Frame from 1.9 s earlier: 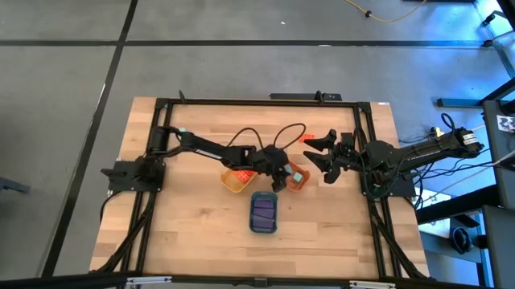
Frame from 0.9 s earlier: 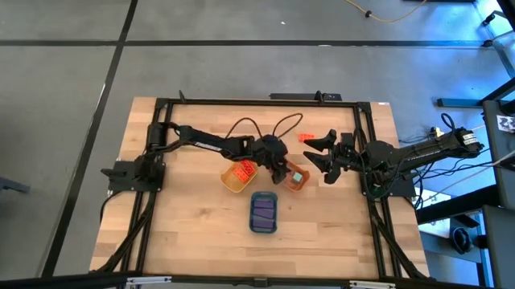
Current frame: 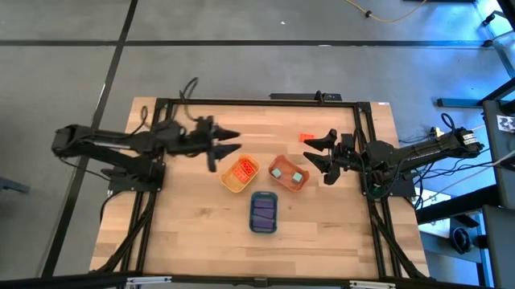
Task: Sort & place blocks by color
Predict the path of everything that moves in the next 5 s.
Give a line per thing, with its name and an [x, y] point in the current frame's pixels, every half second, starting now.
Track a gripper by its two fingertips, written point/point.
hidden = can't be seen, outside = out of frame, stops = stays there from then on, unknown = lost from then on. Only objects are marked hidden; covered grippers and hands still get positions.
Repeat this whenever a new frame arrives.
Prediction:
long teal block: hidden hidden hidden hidden hidden hidden hidden hidden [217, 118] [219, 143] [220, 143]
robot's left gripper: [241, 135]/[242, 145] [223, 143]/[222, 153] [222, 133]/[223, 140] [181, 133]/[191, 134] [176, 135]/[187, 136] [175, 133]/[187, 132] [178, 140]/[189, 139] [183, 140]/[189, 139] [219, 121]/[221, 124] [223, 145]/[222, 151] [224, 146]/[224, 151]

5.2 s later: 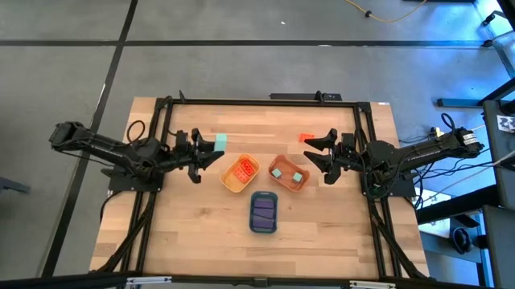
long teal block: [220, 143] [220, 143] [224, 141] [236, 145] [247, 149] [258, 153] [261, 154] [278, 155] [306, 153] [299, 156] [288, 165]
robot's left gripper: [224, 145]/[224, 151] [224, 145]/[224, 151] [228, 144]/[228, 150] [245, 150]/[245, 157] [253, 155]/[252, 161] [261, 156]/[261, 163] [261, 156]/[261, 163] [252, 152]/[252, 162] [223, 135]/[224, 146] [220, 136]/[220, 146] [219, 145]/[219, 146]
robot's right gripper: [304, 152]/[305, 141] [304, 152]/[305, 141] [299, 152]/[299, 144] [271, 154]/[273, 144] [257, 159]/[259, 147] [255, 160]/[256, 148] [256, 158]/[256, 151] [271, 156]/[272, 149] [303, 159]/[305, 153] [293, 159]/[296, 154] [285, 171]/[289, 167]

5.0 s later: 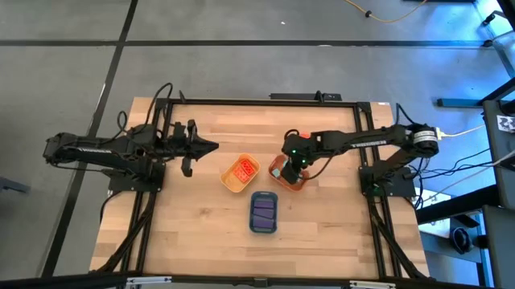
robot's right gripper: [285, 171]/[289, 167] [282, 175]/[286, 171] [283, 179]/[291, 169] [292, 160]/[300, 146] [300, 148]/[300, 137] [305, 145]/[303, 131] [297, 138]/[304, 131] [306, 140]/[316, 129] [306, 143]/[311, 131] [307, 145]/[312, 133] [322, 154]/[324, 149]

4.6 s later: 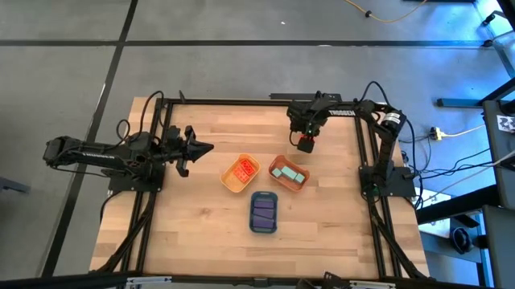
red studded brick: [307, 138] [309, 143] [295, 141] [283, 153] [281, 162] [281, 162] [281, 162] [278, 160] [277, 160] stops
robot's left gripper: [214, 147]/[214, 147] [214, 146]/[214, 146] [214, 143]/[214, 144] [214, 144]/[214, 144] [214, 144]/[214, 144] [214, 141]/[214, 142] [215, 138]/[215, 145] [245, 141]/[246, 153] [271, 153]/[271, 165] stops
robot's right gripper: [308, 145]/[312, 135] [325, 160]/[329, 155] [291, 143]/[294, 138] [280, 165]/[281, 159] [280, 172]/[280, 166] [279, 172]/[280, 166] [279, 172]/[280, 166] [276, 169]/[276, 163] [272, 172]/[273, 166] stops

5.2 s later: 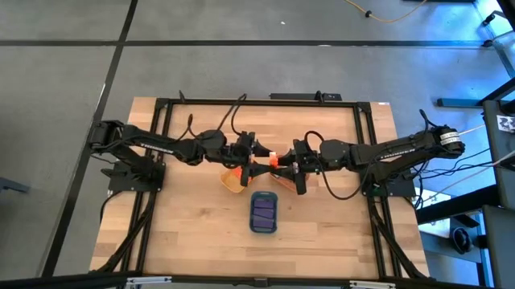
red studded brick: [274, 160] [274, 161] [273, 161] [266, 160] [249, 156] [236, 154] [237, 164] [238, 175] [236, 181] stops
robot's left gripper: [277, 156]/[276, 168] [277, 152]/[277, 163] [277, 155]/[277, 161] [277, 155]/[277, 162] [261, 147]/[261, 153] [239, 146]/[239, 152] [239, 148]/[240, 154] [245, 175]/[244, 181] [243, 179]/[242, 185] stops
robot's right gripper: [271, 171]/[271, 164] [270, 171]/[270, 165] [270, 171]/[270, 164] [275, 170]/[275, 155] [296, 164]/[298, 149] [296, 161]/[299, 147] [295, 160]/[299, 146] [295, 159]/[299, 146] [294, 159]/[299, 145] [290, 161]/[295, 147] [290, 161]/[296, 147]

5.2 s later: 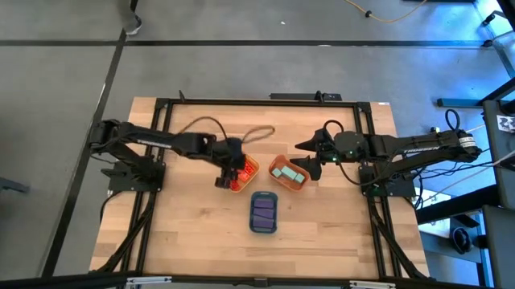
robot's left gripper: [242, 166]/[240, 174] [241, 121]/[242, 130] [242, 142]/[242, 143] [224, 138]/[224, 138] [207, 144]/[207, 144] [195, 145]/[195, 145] [200, 154]/[200, 154] [203, 167]/[203, 167] stops
robot's right gripper: [290, 161]/[295, 147] [290, 160]/[295, 147] [290, 160]/[295, 147] [289, 160]/[294, 147] [289, 160]/[294, 147] [290, 160]/[294, 146] [289, 160]/[294, 147] [289, 160]/[294, 147] [293, 156]/[298, 146] [322, 161]/[322, 160] [336, 162]/[336, 162]

